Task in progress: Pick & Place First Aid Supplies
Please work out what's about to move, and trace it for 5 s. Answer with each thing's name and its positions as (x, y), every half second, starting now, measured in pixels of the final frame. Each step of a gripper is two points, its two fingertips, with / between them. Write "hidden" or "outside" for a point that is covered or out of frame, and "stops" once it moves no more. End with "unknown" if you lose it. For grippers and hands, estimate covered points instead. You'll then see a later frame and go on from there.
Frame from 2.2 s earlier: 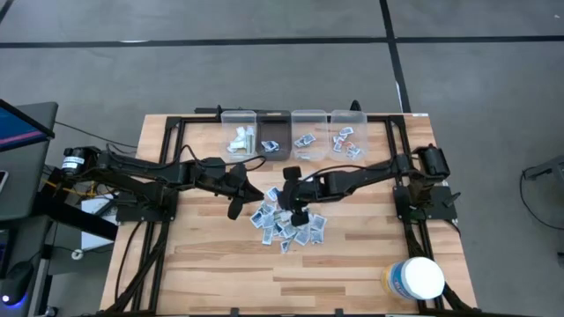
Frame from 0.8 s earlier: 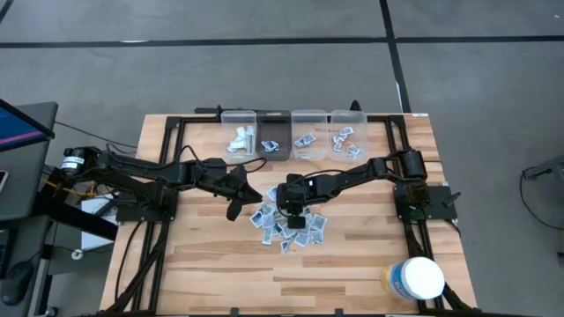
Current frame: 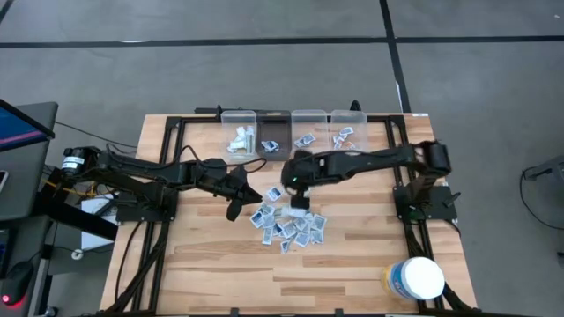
long white wrapped bandage: (292, 193) (312, 182) (312, 181) (312, 181) (312, 181) (312, 181) hidden hidden hidden (312, 181) hidden
robot's left gripper: (262, 198)/(261, 201) (262, 189)/(262, 191) (260, 168)/(260, 170) (258, 161)/(259, 163) (258, 162)/(259, 164) (259, 181)/(259, 183) (258, 202)/(257, 205) (257, 208)/(257, 210) (258, 204)/(258, 207) stops
robot's right gripper: (289, 182)/(289, 182) (322, 148)/(322, 148) (344, 127)/(344, 127) (347, 126)/(349, 124) (341, 132)/(346, 126) (312, 157)/(314, 151) (303, 182)/(305, 176) (305, 184)/(308, 179) (306, 192)/(309, 186) (307, 194)/(308, 192) (306, 192)/(306, 192)

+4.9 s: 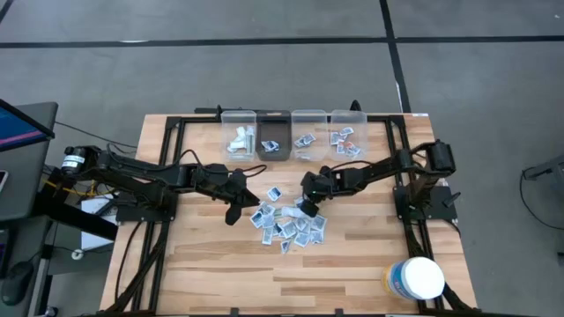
long white wrapped bandage: hidden hidden (288, 193) (284, 192) (281, 189) (280, 187) (280, 187) hidden hidden hidden (234, 148)
robot's left gripper: (259, 201)/(259, 204) (261, 200)/(261, 203) (268, 193)/(267, 201) (274, 184)/(272, 196) (278, 191)/(275, 202) (278, 185)/(276, 195) (277, 189)/(277, 189) (278, 184)/(278, 185) (275, 158)/(275, 159) (251, 122)/(252, 122) (241, 116)/(242, 116)
robot's right gripper: (306, 194)/(307, 194) (294, 185)/(294, 185) (291, 195)/(291, 195) (289, 196)/(289, 196) (288, 192)/(288, 192) (287, 190)/(287, 190) (287, 190)/(287, 190) (288, 194)/(287, 187) (294, 185)/(297, 175) (297, 181)/(300, 173) (298, 182)/(301, 174)

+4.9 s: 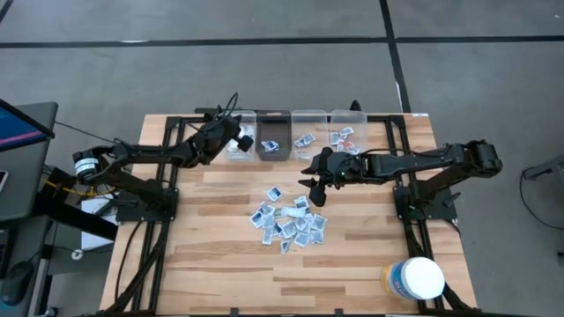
red, white and blue packet: (266, 209) (266, 209) (266, 209) (266, 209) (266, 209) (266, 208) (266, 206) (265, 205) (265, 203) (267, 201) (270, 194)
blue-and-white wipe packet: (268, 220) (268, 220) (268, 220) (268, 220) (268, 220) (268, 217) (268, 214) (268, 214) (268, 214) (266, 207) (269, 201)
robot's left gripper: (241, 116)/(242, 116) (241, 116)/(244, 118) (265, 180)/(265, 183) (266, 210)/(265, 212) (270, 207)/(267, 214) (268, 207)/(265, 213) (267, 205)/(267, 205) (265, 201)/(263, 208) (260, 200)/(258, 205) (261, 201)/(261, 201) (266, 190)/(266, 190)
robot's right gripper: (298, 182)/(301, 174) (298, 182)/(301, 173) (298, 183)/(301, 175) (298, 196)/(300, 188) (300, 206)/(302, 199) (300, 206)/(302, 200) (300, 206)/(302, 200) (300, 206)/(302, 200) (300, 206)/(301, 200) (300, 206)/(301, 200) (294, 200)/(294, 193)

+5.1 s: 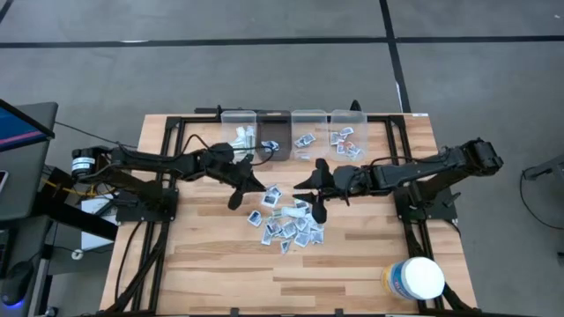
red, white and blue packet: (271, 192) (271, 192) (271, 194) (270, 198) (272, 197) (282, 189) (287, 178) (286, 167) (285, 156) hidden hidden
blue-and-white wipe packet: (270, 200) (267, 201) (261, 201) stops
robot's left gripper: (266, 190)/(266, 191) (266, 190)/(266, 191) (266, 190)/(266, 190) (265, 200)/(265, 200) (266, 201)/(266, 201) (275, 193)/(275, 194) (281, 189)/(281, 190) (282, 181)/(281, 183) (280, 165)/(277, 171) (264, 134)/(263, 140) (251, 127)/(251, 131)
robot's right gripper: (293, 197)/(294, 190) (293, 199)/(294, 192) (294, 201)/(294, 193) (291, 200)/(292, 190) (288, 194)/(289, 182) (286, 189)/(286, 178) (286, 188)/(286, 180) (286, 186)/(286, 185) (286, 162)/(286, 162) (303, 132)/(303, 132) (335, 128)/(335, 128)

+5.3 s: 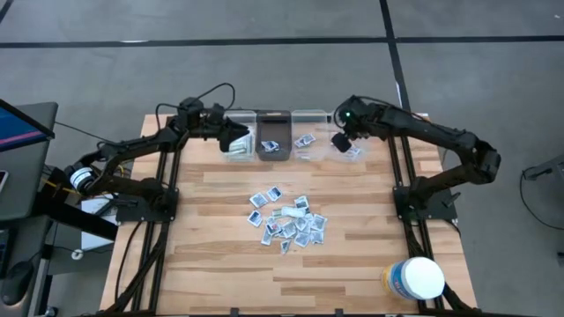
blue-and-white wipe packet: (318, 222) (318, 222) (318, 222) (318, 222) (318, 222) (318, 222) (318, 224) (312, 207) (302, 182) (300, 177) (302, 176)
robot's left gripper: (248, 129)/(249, 133) (256, 143)/(256, 147) (240, 150)/(239, 155) (248, 166)/(247, 171) (262, 193)/(260, 198) (262, 196)/(260, 202) (262, 196)/(261, 201) (266, 190)/(265, 196) (273, 168)/(272, 176) (271, 156)/(271, 164) (290, 155)/(288, 166)
robot's right gripper: (347, 128)/(347, 128) (346, 130)/(350, 126) (318, 162)/(321, 157) (320, 196)/(322, 190) (326, 220)/(324, 214) (326, 221)/(323, 217) (329, 225)/(328, 225) (320, 206)/(320, 206) (305, 184)/(305, 184) (306, 177)/(306, 177) (306, 179)/(306, 179)

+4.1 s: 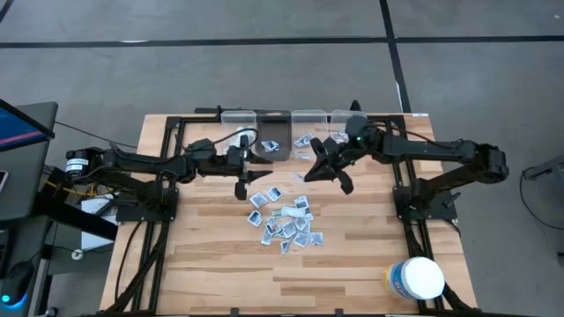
blue-and-white wipe packet: (300, 177) (301, 177) (302, 176) (302, 173) (301, 172) (299, 170) (301, 150) (306, 124) hidden hidden (311, 138)
robot's left gripper: (273, 164)/(273, 172) (272, 155)/(272, 164) (293, 156)/(291, 168) (297, 163)/(294, 172) (296, 167)/(295, 171) (294, 164)/(293, 167) (274, 157)/(273, 162) (261, 172)/(260, 177) (258, 176)/(258, 180) (253, 182)/(253, 186) (245, 193)/(244, 198)
robot's right gripper: (304, 181)/(304, 181) (306, 177)/(306, 177) (306, 180)/(306, 180) (306, 179)/(306, 179) (305, 175)/(305, 175) (305, 178)/(305, 178) (296, 152)/(296, 152) (310, 134)/(310, 134) (309, 136)/(311, 133) (303, 145)/(305, 139) (299, 159)/(300, 153)

